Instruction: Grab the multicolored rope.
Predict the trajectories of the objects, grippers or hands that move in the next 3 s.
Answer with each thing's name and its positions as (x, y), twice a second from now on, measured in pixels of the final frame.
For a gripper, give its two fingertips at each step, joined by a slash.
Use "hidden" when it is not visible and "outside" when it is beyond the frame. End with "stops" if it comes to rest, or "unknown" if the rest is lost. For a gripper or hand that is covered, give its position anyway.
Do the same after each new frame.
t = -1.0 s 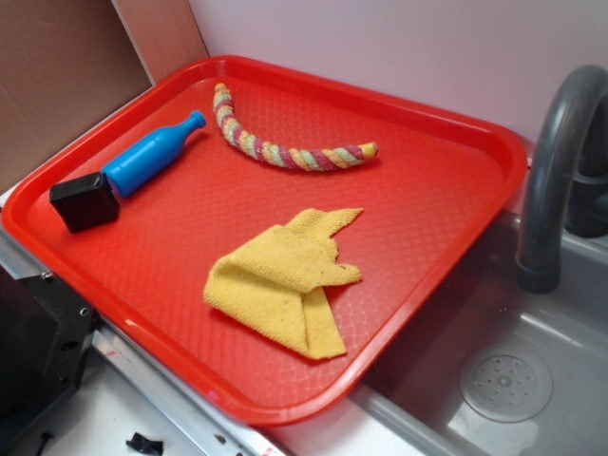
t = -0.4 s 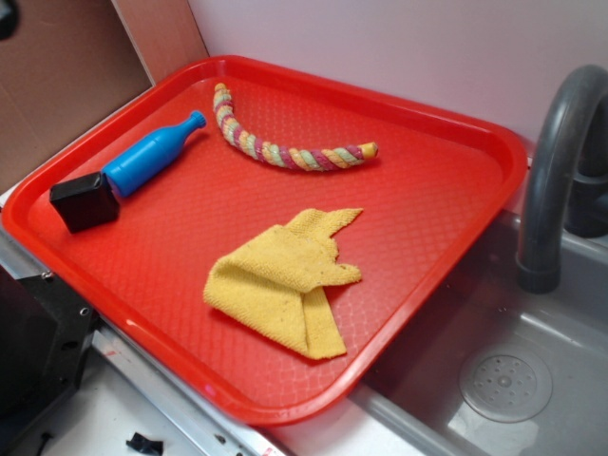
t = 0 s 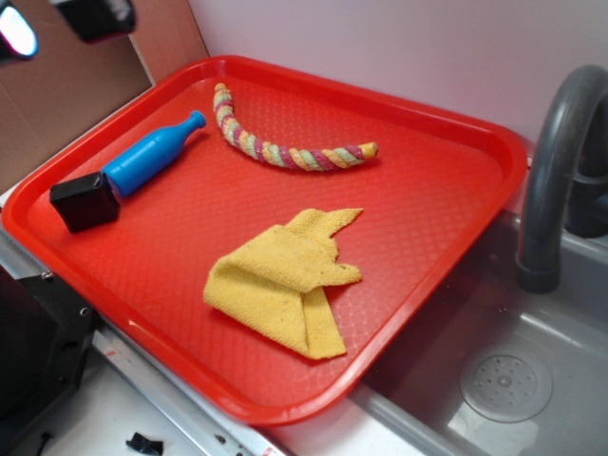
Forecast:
multicolored rope: (270, 153) (270, 153) (270, 153) (270, 153) (269, 155) (259, 141) (250, 124)
robot's right gripper: (35, 37)/(113, 13) (127, 85)/(197, 46) (193, 131)/(246, 93) (221, 155)/(272, 120) (241, 153)/(275, 130) (243, 144)/(268, 134) (218, 59)/(247, 54)

